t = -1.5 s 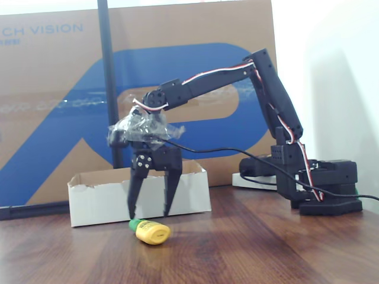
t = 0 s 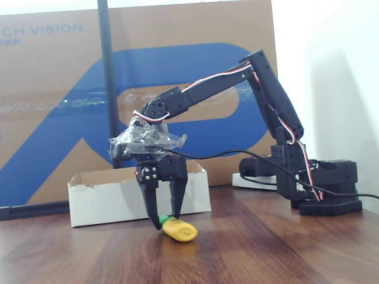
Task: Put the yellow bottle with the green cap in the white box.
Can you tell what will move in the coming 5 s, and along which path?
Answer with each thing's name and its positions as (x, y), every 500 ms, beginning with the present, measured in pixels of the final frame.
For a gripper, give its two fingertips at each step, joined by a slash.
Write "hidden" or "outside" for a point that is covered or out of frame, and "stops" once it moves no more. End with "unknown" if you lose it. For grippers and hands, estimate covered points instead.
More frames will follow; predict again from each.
yellow bottle with green cap: (178, 229) (167, 174) (160, 149) (155, 144) (154, 142) (157, 146) hidden hidden hidden hidden hidden
black robot gripper: (159, 229)/(176, 220) (150, 175)/(170, 169) (149, 150)/(167, 148) (152, 143)/(167, 146) (155, 140)/(168, 145) (160, 143)/(172, 148) (160, 145)/(169, 149) (160, 147)/(166, 150) (165, 153)/(169, 156) (194, 175)/(197, 178) (223, 196)/(226, 200)

